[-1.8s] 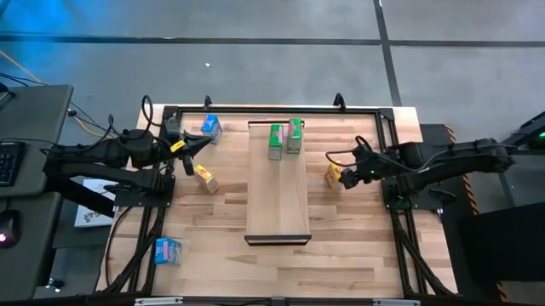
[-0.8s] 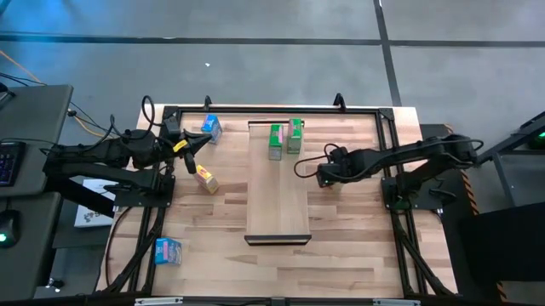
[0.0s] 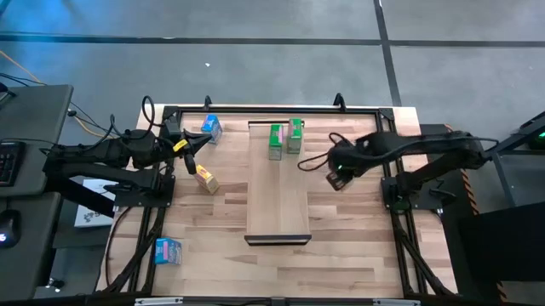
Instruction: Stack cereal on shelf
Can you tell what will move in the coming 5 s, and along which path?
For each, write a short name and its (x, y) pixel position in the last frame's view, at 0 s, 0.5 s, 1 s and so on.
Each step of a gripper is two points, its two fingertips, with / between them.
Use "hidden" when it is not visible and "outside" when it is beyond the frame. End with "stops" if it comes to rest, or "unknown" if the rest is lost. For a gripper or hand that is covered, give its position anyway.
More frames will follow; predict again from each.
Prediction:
yellow cereal box: (343, 173) hidden hidden (295, 169) (301, 165) (301, 164) (301, 170) stops
robot's right gripper: (341, 174)/(346, 171) (317, 170)/(322, 166) (292, 169)/(298, 166) (294, 164)/(301, 162) (297, 160)/(304, 157) (299, 158)/(305, 155) (302, 170)/(308, 167) (297, 169)/(303, 167) (295, 167)/(302, 166) (298, 166)/(305, 165) (299, 164)/(307, 164)

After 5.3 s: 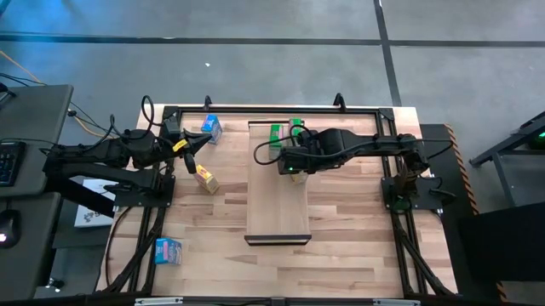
robot's left gripper: (212, 135)/(212, 135) (212, 135)/(212, 136) (212, 135)/(212, 136) (211, 135)/(211, 135) (211, 131)/(211, 131) (211, 131)/(211, 131) (210, 135)/(210, 135) (208, 136)/(208, 136) (213, 143)/(215, 157) (200, 162)/(196, 180) (210, 166)/(200, 182)
robot's right gripper: (295, 164)/(308, 163) (296, 161)/(311, 160) (308, 151)/(323, 149) (329, 167)/(331, 167) (311, 168)/(311, 168) (306, 174)/(306, 174) (326, 164)/(326, 164) (338, 139)/(338, 139) stops

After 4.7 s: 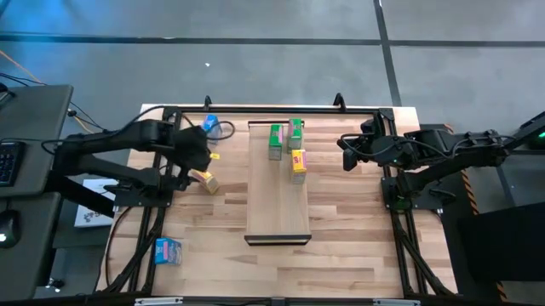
yellow cereal box: (205, 178) (205, 178) (205, 178) (205, 178) (210, 168) (234, 155) (246, 167) (259, 176) (269, 177) (273, 174) (273, 174)
robot's left gripper: (207, 163)/(199, 181) (208, 169)/(198, 184) (209, 172)/(199, 186) (208, 175)/(202, 184) (211, 164)/(208, 171) (231, 148)/(228, 157) (246, 166)/(241, 173) (259, 173)/(253, 179) (269, 173)/(261, 182) (274, 164)/(264, 177) (257, 145)/(252, 163)

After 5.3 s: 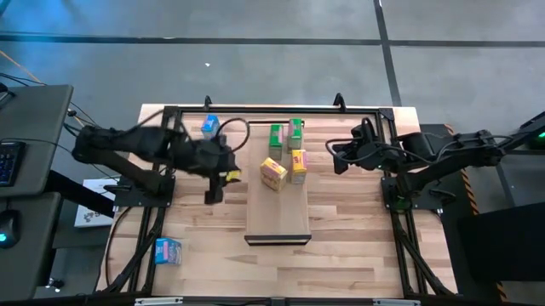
robot's left gripper: (241, 171)/(241, 179) (260, 185)/(260, 185) (264, 173)/(264, 173) (265, 165)/(265, 165) (259, 175)/(259, 175) (267, 172)/(267, 172) (230, 124)/(231, 125) (202, 112)/(215, 117) (204, 119)/(217, 123) (203, 126)/(216, 129) (206, 129)/(211, 130)

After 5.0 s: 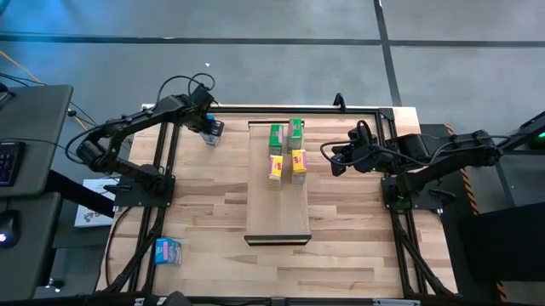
blue cereal box: (210, 130) (204, 135) (241, 170) (277, 204) (292, 216) (293, 212) (294, 209) stops
robot's left gripper: (206, 129)/(211, 130) (198, 134)/(202, 136) (225, 181)/(225, 184) (273, 211)/(272, 218) (284, 213)/(283, 220) (286, 205)/(284, 217) (290, 196)/(288, 214) (263, 162)/(264, 180) (219, 145)/(219, 145) (226, 155)/(226, 155) (226, 155)/(226, 155)
robot's right gripper: (332, 149)/(332, 149) (332, 149)/(332, 149) (332, 153)/(332, 153) (331, 155)/(331, 155) (331, 154)/(331, 154) (331, 153)/(331, 153) (331, 153)/(331, 153) (327, 159)/(327, 159) (332, 217)/(332, 217) (305, 221)/(305, 221) (306, 209)/(306, 209)

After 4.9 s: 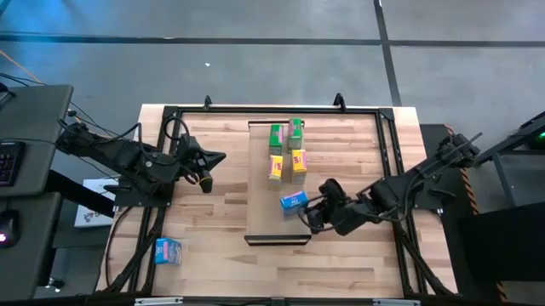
robot's left gripper: (226, 155)/(226, 155) (226, 155)/(226, 155) (226, 155)/(226, 155) (225, 153)/(225, 153) (225, 151)/(225, 152) (225, 151)/(225, 151) (225, 154)/(225, 154) (216, 155)/(218, 162) (212, 137)/(218, 155) (182, 174)/(195, 182) (159, 212)/(176, 218)
robot's right gripper: (305, 211)/(305, 211) (307, 203)/(307, 203) (304, 194)/(304, 194) (303, 191)/(303, 191) (308, 200)/(308, 200) (300, 197)/(300, 197) (314, 195)/(314, 195) (332, 175)/(332, 175) (332, 174)/(332, 174) (335, 171)/(335, 171) (337, 171)/(337, 171)

